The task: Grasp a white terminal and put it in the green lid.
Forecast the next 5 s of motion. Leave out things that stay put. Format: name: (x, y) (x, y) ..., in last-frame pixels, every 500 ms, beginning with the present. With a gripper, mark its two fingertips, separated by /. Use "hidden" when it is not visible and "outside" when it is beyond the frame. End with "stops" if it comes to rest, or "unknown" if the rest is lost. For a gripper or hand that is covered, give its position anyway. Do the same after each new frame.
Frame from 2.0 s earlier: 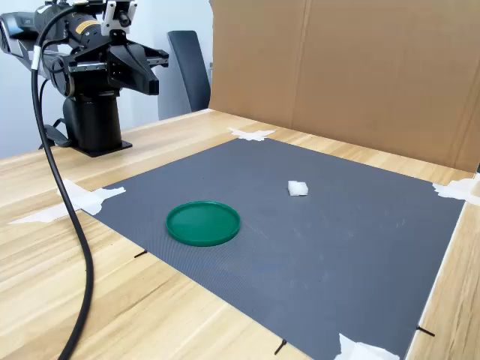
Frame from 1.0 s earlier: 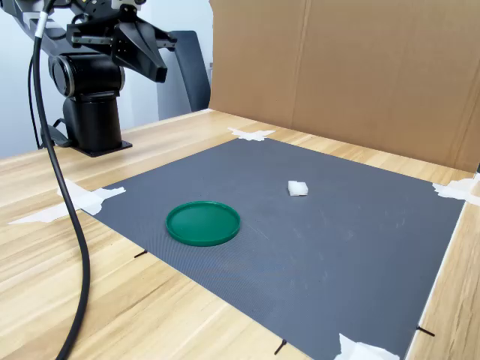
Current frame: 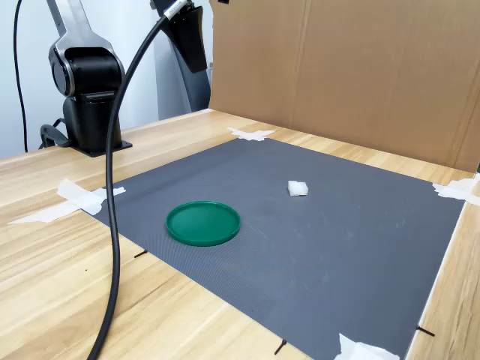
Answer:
black robot gripper: (199, 70)/(201, 68) (251, 59)/(249, 58) (291, 72)/(287, 71) (301, 85)/(297, 83) (310, 98)/(307, 96) (313, 116)/(304, 112) (312, 138)/(294, 130) (309, 157)/(286, 146) (306, 168)/(284, 155) (310, 174)/(286, 162) (309, 185)/(286, 173)

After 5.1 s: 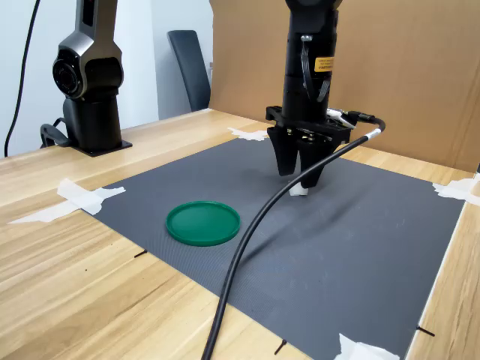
white terminal block: (298, 188) (298, 188) (297, 188) (296, 187) (282, 155) (244, 142) (199, 170) (190, 203) (199, 213) stops
black robot gripper: (309, 187)/(287, 175) (309, 193)/(287, 180) (305, 197)/(287, 185) (303, 197)/(288, 186) (288, 163)/(276, 155) (250, 149)/(240, 141) (205, 179)/(198, 169) (195, 211)/(190, 200) (206, 216)/(200, 203) (224, 159)/(217, 147) (225, 72)/(220, 69)

